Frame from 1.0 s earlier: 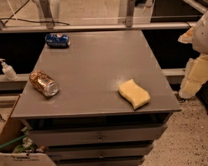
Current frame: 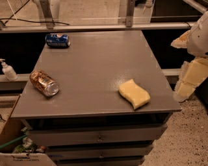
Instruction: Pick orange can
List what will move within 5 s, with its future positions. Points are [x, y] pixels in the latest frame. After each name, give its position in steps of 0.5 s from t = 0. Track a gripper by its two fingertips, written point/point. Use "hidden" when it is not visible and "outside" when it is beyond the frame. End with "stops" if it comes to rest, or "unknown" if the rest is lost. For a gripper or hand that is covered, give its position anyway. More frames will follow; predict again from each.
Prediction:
robot gripper: [177, 99]/[171, 44] [166, 102]/[159, 50] [152, 104]/[142, 54] [150, 101]/[143, 53] [148, 99]/[144, 52] [128, 93]/[129, 51] [107, 88]/[114, 50] [99, 91]/[106, 52] [96, 92]/[103, 53] [83, 93]/[92, 51] [70, 95]/[82, 54]

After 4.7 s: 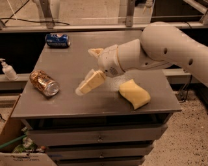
orange can: [44, 83] [44, 83] [44, 83] [44, 83] [44, 83] [44, 83] [41, 84] [43, 82] [47, 74] [52, 62] [58, 50]
robot gripper: [78, 93]/[88, 51] [67, 96]/[79, 55] [55, 100]/[69, 60] [45, 103]/[61, 64] [35, 103]/[55, 65] [29, 102]/[49, 70] [28, 98]/[42, 75] [32, 94]/[44, 74] [37, 85]/[48, 66] [45, 73]/[55, 55] [55, 62]/[63, 43]

